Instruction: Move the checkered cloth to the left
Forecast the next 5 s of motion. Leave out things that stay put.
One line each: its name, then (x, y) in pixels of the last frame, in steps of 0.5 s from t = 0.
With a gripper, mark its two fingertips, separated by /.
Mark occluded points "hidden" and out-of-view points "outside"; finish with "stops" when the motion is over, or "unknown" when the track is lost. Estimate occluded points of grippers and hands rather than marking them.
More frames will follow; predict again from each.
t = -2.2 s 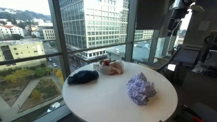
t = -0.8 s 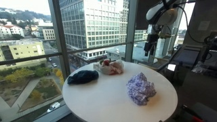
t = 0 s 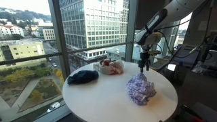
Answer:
purple checkered cloth: (141, 89) (141, 89) (141, 89) (141, 90) (141, 90) (141, 87) (143, 83) (145, 78) (145, 70) (145, 64) (142, 58)
gripper: (148, 71)/(143, 72) (146, 74)/(142, 75) (145, 74)/(140, 76) (145, 80)/(140, 82) (144, 82)/(142, 83) (143, 74)/(143, 74) (146, 67)/(146, 67) (150, 56)/(150, 56) (152, 45)/(151, 45) (151, 39)/(151, 39) (149, 30)/(148, 30)

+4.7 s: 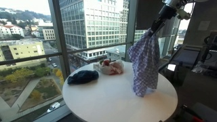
purple checkered cloth: (145, 62) (140, 56) (139, 54) (140, 60) (142, 73) (141, 79) (141, 83) (143, 85) stops
gripper: (151, 36)/(150, 36) (148, 27)/(147, 27) (147, 23)/(146, 23) (147, 33)/(146, 33) (147, 55)/(146, 55) (142, 65)/(141, 65) (142, 76)/(141, 76) (148, 83)/(147, 84) (149, 80)/(148, 82) (148, 77)/(147, 81) (146, 78)/(146, 82)

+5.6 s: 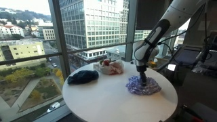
purple checkered cloth: (143, 86) (143, 86) (143, 86) (143, 86) (143, 86) (144, 84) (148, 77) (155, 67) (157, 61) (148, 64) (133, 70)
gripper: (143, 81)/(145, 86) (141, 84)/(144, 88) (142, 86)/(145, 90) (143, 88)/(145, 91) (144, 88)/(146, 90) (145, 85)/(145, 85) (149, 76)/(149, 76) (155, 66)/(155, 66) (159, 57)/(159, 58) (151, 62)/(151, 62) (133, 68)/(133, 69)

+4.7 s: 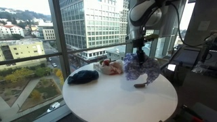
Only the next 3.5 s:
purple checkered cloth: (141, 67) (129, 72) (124, 81) (123, 89) (123, 97) (123, 102) stops
gripper: (141, 66)/(142, 66) (128, 71)/(129, 71) (123, 80)/(124, 81) (123, 89)/(123, 89) (122, 92)/(123, 92) (121, 90)/(123, 89) (126, 79)/(126, 80) (135, 71)/(135, 72)

